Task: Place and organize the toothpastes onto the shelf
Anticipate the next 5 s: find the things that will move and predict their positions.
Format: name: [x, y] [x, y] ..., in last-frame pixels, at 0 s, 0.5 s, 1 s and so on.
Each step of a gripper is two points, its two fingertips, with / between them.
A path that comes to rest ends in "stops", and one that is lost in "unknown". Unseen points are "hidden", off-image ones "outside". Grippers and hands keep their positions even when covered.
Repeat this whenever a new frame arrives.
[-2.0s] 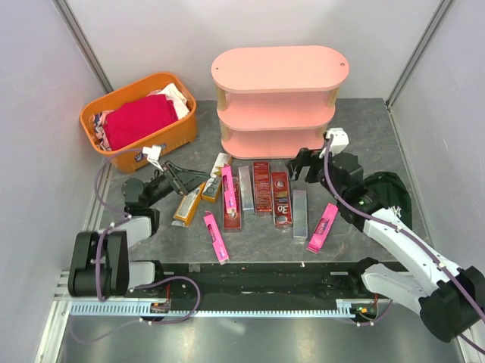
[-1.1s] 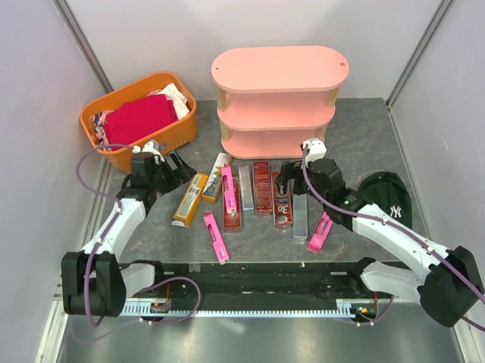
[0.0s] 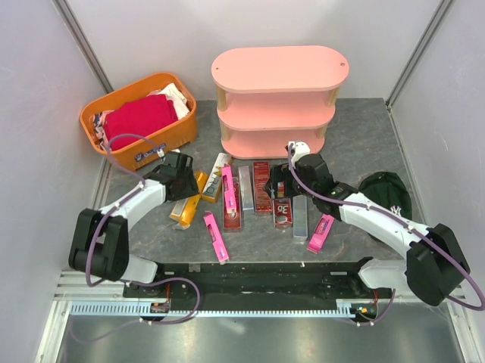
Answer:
yellow and silver toothpaste box: [189, 199] [194, 191] [197, 185] [205, 175] [217, 161] [224, 153] [223, 147] [224, 148] [226, 154] [228, 160] [233, 141]
robot's left gripper: [180, 198]/[196, 193] [185, 190]/[204, 186] [187, 192]/[205, 189] [195, 186]/[203, 185] [213, 157]/[220, 156] [232, 148]/[235, 148] [232, 140]/[233, 140] [234, 141]/[234, 141] [231, 145]/[235, 144] [185, 147]/[205, 142] [183, 159]/[205, 154]
robot's right gripper: [264, 188]/[285, 182] [261, 187]/[282, 181] [259, 191]/[280, 185] [255, 189]/[275, 183] [245, 179]/[261, 171] [242, 179]/[251, 169] [231, 185]/[236, 177] [224, 175]/[228, 170] [224, 176]/[225, 174] [226, 181]/[229, 180] [231, 155]/[233, 156]

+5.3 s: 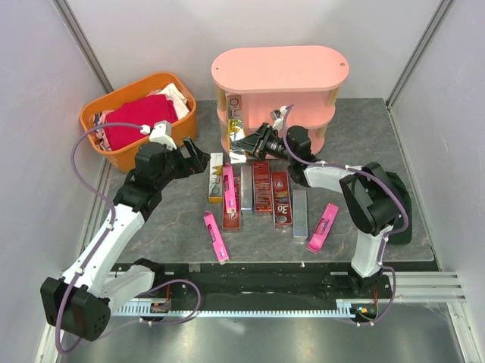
yellow and silver toothpaste box: [236, 128] [235, 113] [235, 108] [235, 104] [236, 103] stops
robot's left gripper: [187, 160]/[208, 155] [205, 160]/[211, 160] [225, 142]/[225, 142] [237, 137]/[237, 137] [241, 134]/[241, 134] [243, 130]/[243, 130] [243, 130]/[244, 130] [220, 148]/[236, 148] [203, 175]/[221, 170] [208, 174]/[225, 169] [213, 171]/[223, 168]
robot's right gripper: [232, 145]/[234, 147] [230, 126]/[231, 128] [230, 121]/[232, 127] [229, 118]/[232, 126] [232, 119]/[236, 130] [235, 126]/[242, 137] [243, 142]/[254, 151] [254, 159]/[270, 165] [262, 176]/[279, 180] [263, 181]/[281, 184] [265, 185]/[283, 188]

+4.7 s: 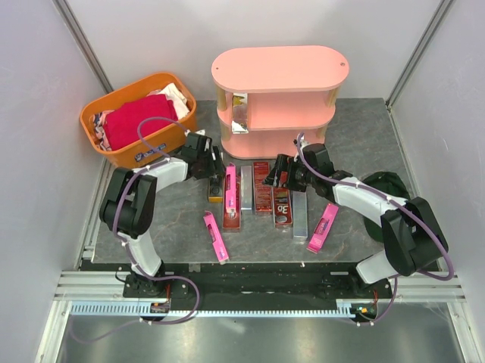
yellow and silver toothpaste box: [216, 178] [215, 176] [213, 168] [217, 162] [227, 158] [230, 156] [230, 154] [231, 153] [233, 153] [245, 136] [263, 126]
robot's left gripper: [209, 175]/[225, 171] [213, 170]/[223, 168] [208, 160]/[218, 157] [212, 158]/[221, 154] [225, 152]/[230, 146] [229, 149]/[230, 142] [231, 147]/[231, 140] [232, 148]/[230, 141] [231, 150]/[229, 140] [225, 153]/[229, 141] [216, 155]/[224, 144]
robot's right gripper: [264, 182]/[282, 186] [265, 185]/[283, 188] [258, 186]/[276, 187] [246, 182]/[266, 178] [239, 187]/[261, 178] [229, 191]/[252, 178] [221, 188]/[244, 177] [222, 182]/[238, 175] [226, 181]/[236, 177] [237, 167]/[246, 164] [258, 153]/[265, 153]

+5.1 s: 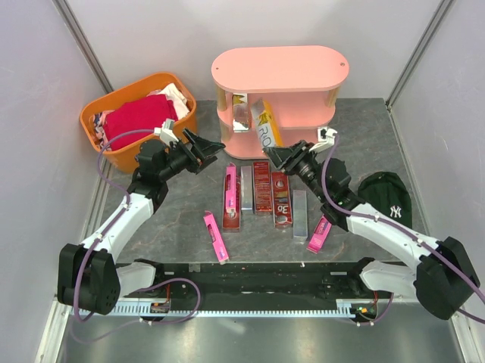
yellow and silver toothpaste box: [266, 125] [266, 117] [256, 106] [255, 104] [256, 102] [253, 102] [250, 103] stops
robot's left gripper: [216, 156]/[224, 145] [215, 157]/[223, 147] [215, 157]/[223, 147] [216, 158]/[224, 148] [217, 160]/[225, 150] [218, 162]/[225, 152] [218, 164]/[226, 153] [219, 163]/[226, 153] [219, 166]/[228, 156] [216, 172]/[228, 163] [222, 181]/[237, 176]
robot's right gripper: [265, 148]/[271, 149] [265, 141]/[269, 143] [257, 126]/[262, 130] [255, 120]/[260, 123] [256, 114]/[261, 117] [251, 117]/[255, 120] [247, 118]/[252, 124] [240, 128]/[250, 140] [241, 135]/[252, 145] [249, 148]/[264, 155] [253, 174]/[269, 179]

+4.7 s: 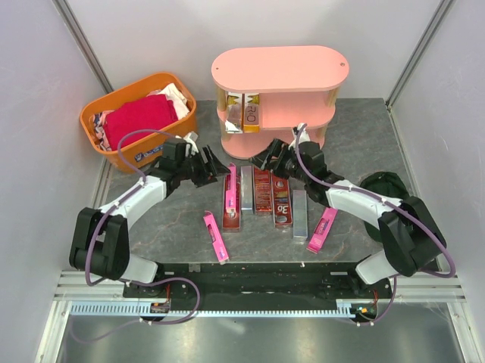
pink toothpaste box: [230, 188] [230, 188] [230, 187] [227, 182] [226, 171] [228, 163] [235, 155] [244, 147] [254, 137] [266, 115] [268, 107]
robot's left gripper: [217, 179]/[229, 172] [226, 182]/[239, 178] [230, 180]/[236, 179] [227, 174]/[231, 174] [225, 163]/[227, 162] [230, 154]/[230, 153] [230, 154]/[230, 153] [221, 162]/[229, 154] [208, 164]/[221, 156] [209, 167]/[222, 158] [210, 169]/[223, 161]
robot's right gripper: [250, 160]/[266, 166] [254, 176]/[271, 181] [254, 178]/[272, 183] [251, 180]/[269, 182] [242, 187]/[256, 183] [233, 192]/[241, 188] [233, 187]/[235, 186] [237, 187]/[240, 187] [255, 159]/[259, 160] [269, 136]/[272, 138] [267, 124]/[271, 127]

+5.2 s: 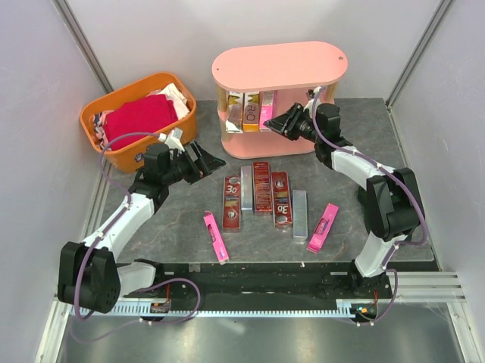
pink toothpaste box: [216, 237] [216, 237] [216, 237] [216, 237] [216, 237] [216, 237] [216, 237] [216, 237] [220, 231] [227, 177] [227, 153]
robot's left gripper: [211, 171]/[224, 162] [213, 172]/[226, 164] [214, 172]/[226, 164] [216, 175]/[228, 166] [217, 177]/[229, 169] [208, 191]/[225, 182] [200, 216]/[216, 207] [203, 227]/[218, 221] [215, 218]/[222, 215] [220, 157]/[226, 154] [211, 138]/[213, 134]
robot's right gripper: [266, 124]/[270, 126] [266, 121]/[271, 126] [264, 117]/[274, 126] [269, 121]/[281, 131] [271, 128]/[284, 138] [275, 150]/[290, 157] [273, 177]/[287, 181] [277, 185]/[292, 188] [275, 189]/[292, 192] [266, 166]/[279, 168] [254, 158]/[259, 160]

